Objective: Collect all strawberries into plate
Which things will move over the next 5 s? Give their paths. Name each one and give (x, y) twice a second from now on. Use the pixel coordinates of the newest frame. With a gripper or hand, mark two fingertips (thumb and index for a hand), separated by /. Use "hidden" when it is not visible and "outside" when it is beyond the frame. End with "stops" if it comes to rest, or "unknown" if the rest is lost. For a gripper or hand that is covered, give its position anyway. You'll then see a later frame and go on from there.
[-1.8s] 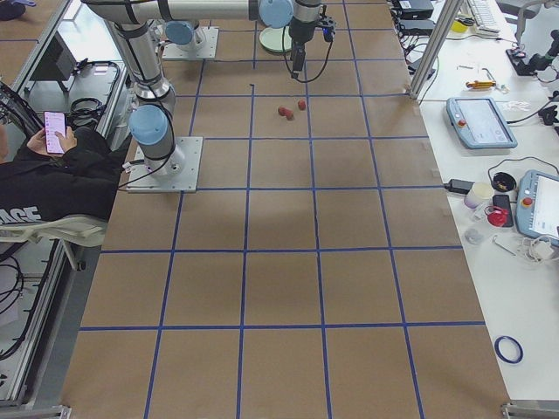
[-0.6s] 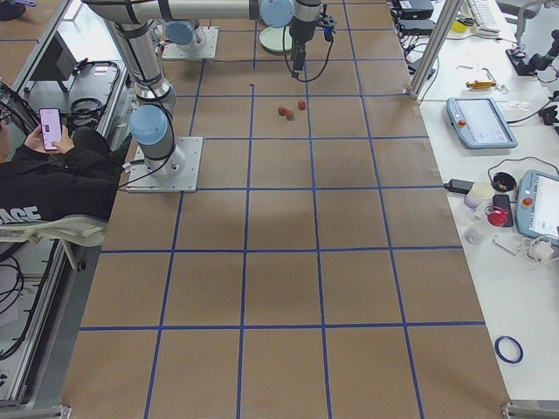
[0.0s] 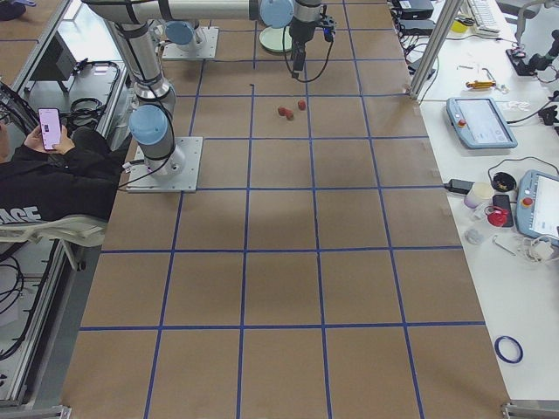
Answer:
robot's left gripper: outside outside outside outside outside/(288, 3) outside/(290, 6) stops
robot's right gripper: (293, 61)/(294, 77) (293, 61)/(295, 78) (293, 60)/(297, 77) (297, 58)/(300, 76) (305, 64)/(307, 80) (309, 76)/(308, 91) (307, 85)/(305, 99) (304, 92)/(302, 106) (301, 98)/(299, 110) (299, 101)/(298, 111) (302, 102)/(301, 107)

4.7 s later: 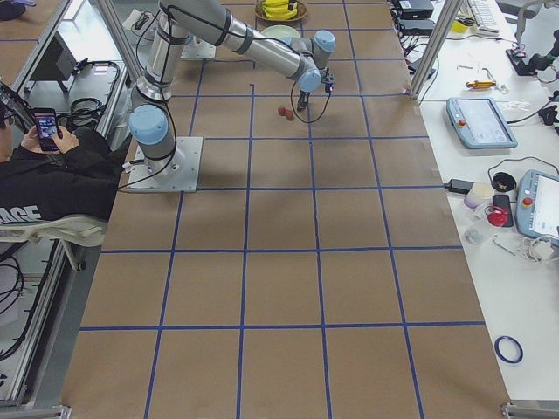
red strawberry: (301, 105) (299, 95) (297, 86) (293, 84) (288, 85) (288, 85) (288, 85) hidden hidden hidden hidden
robot's right gripper: (299, 104)/(299, 109) (306, 95)/(305, 101) (298, 83)/(298, 88) (289, 81)/(289, 86) (285, 78)/(286, 86) (289, 70)/(292, 84) (298, 78)/(301, 92) (295, 90)/(294, 103) (286, 102)/(284, 116) (288, 108)/(285, 120) (287, 114)/(286, 118)

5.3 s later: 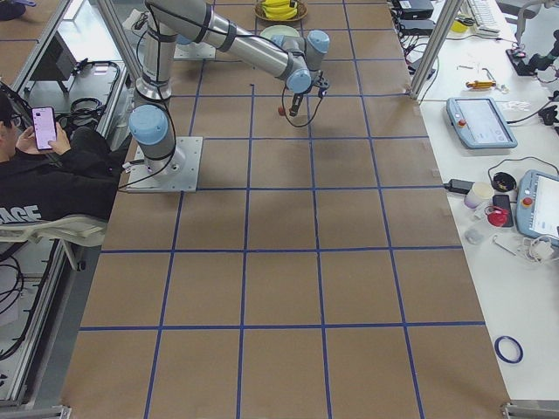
red strawberry: (293, 112) (297, 93) (301, 74) (299, 71) (295, 72) (291, 73) (287, 75) (287, 75) (287, 75) hidden hidden
hand on the left: (33, 127)/(35, 125) (38, 133)/(37, 127) (43, 139)/(39, 130) (45, 141)/(39, 130) (47, 141)/(39, 130) (44, 139)/(38, 130) stops
robot's right gripper: (293, 110)/(291, 115) (307, 86)/(306, 91) (303, 68)/(303, 73) (297, 65)/(297, 70) (293, 67)/(293, 73) (290, 70)/(290, 75) (290, 60)/(292, 75) (294, 60)/(298, 75) (294, 82)/(297, 97) (283, 97)/(286, 111) (280, 98)/(282, 113)

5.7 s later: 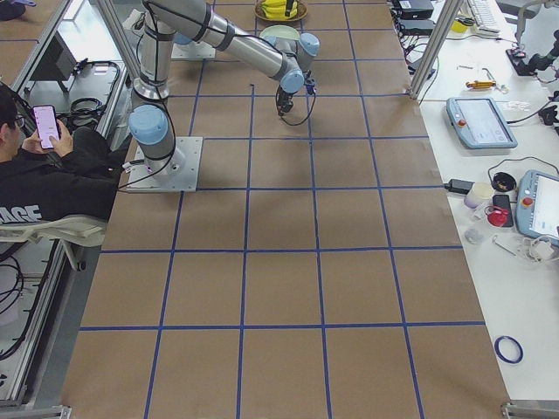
red strawberry: (281, 111) (288, 106) (294, 94) (299, 82) (297, 81) (295, 80) (294, 79) (299, 80) (303, 81) stops
robot's left gripper: (289, 4)/(287, 15) (289, 4)/(287, 15) (289, 4)/(287, 15) (289, 4)/(287, 16) (289, 5)/(287, 17) (288, 6)/(287, 17) (288, 6)/(287, 17) (289, 5)/(288, 16) outside/(291, 10) outside/(295, 9) (299, 4)/(299, 16)
robot's right gripper: (278, 104)/(280, 114) (281, 105)/(282, 111) (297, 89)/(298, 94) (297, 77)/(299, 83) (294, 76)/(295, 81) (291, 75)/(293, 80) (290, 72)/(293, 80) (293, 63)/(298, 78) (298, 54)/(304, 69) (304, 55)/(309, 70) (303, 59)/(308, 74)

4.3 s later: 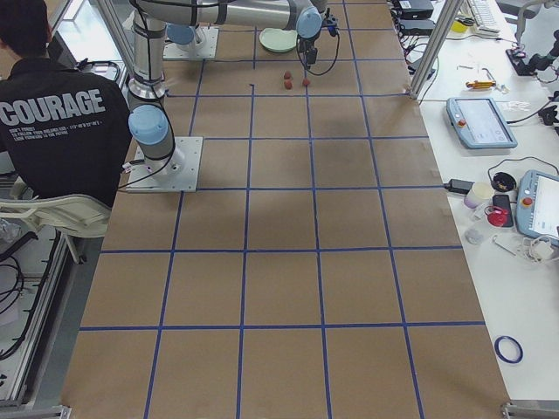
red strawberry: (287, 75) (287, 75) (287, 75) (287, 75) (287, 75) (287, 75) (287, 75) (289, 68) (292, 58) hidden hidden
hand on the right: outside outside outside outside outside outside outside outside outside (70, 84)/(79, 82) (65, 98)/(74, 91)
robot's left gripper: outside/(294, 9) outside/(297, 12) (298, 14)/(300, 26) (297, 35)/(299, 46) (293, 53)/(296, 63) (290, 64)/(292, 74) (287, 70)/(289, 77) (288, 71)/(288, 75) (291, 49)/(291, 54) (288, 22)/(287, 27) (281, 23)/(280, 28)
robot's right gripper: (302, 53)/(307, 68) (304, 58)/(309, 73) (301, 60)/(306, 76) (298, 60)/(303, 77) (298, 64)/(302, 81) stops

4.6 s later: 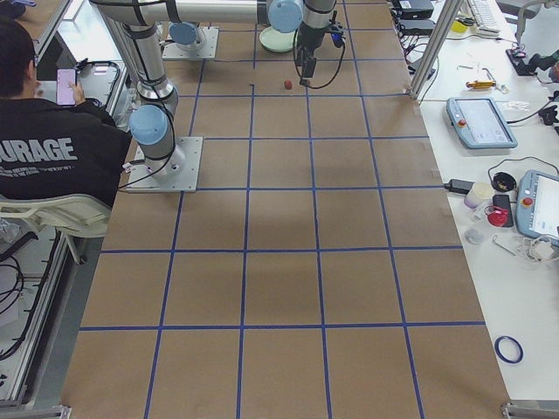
hand on the right: (70, 84)/(79, 82) (64, 101)/(72, 93) (58, 119)/(66, 104) (52, 137)/(60, 115) (52, 137)/(60, 116) (52, 137)/(60, 116) (54, 135)/(61, 117) (55, 135)/(61, 117) (53, 136)/(60, 116) (51, 137)/(59, 116) (51, 142)/(57, 118)
robot's left gripper: (286, 20)/(286, 25) (281, 25)/(280, 29) (284, 23)/(282, 32) (296, 21)/(295, 32) (307, 37)/(309, 47) (310, 56)/(315, 65) (306, 71)/(311, 79) (303, 78)/(307, 84) (304, 78)/(306, 81) (301, 59)/(301, 63) (289, 36)/(288, 41)

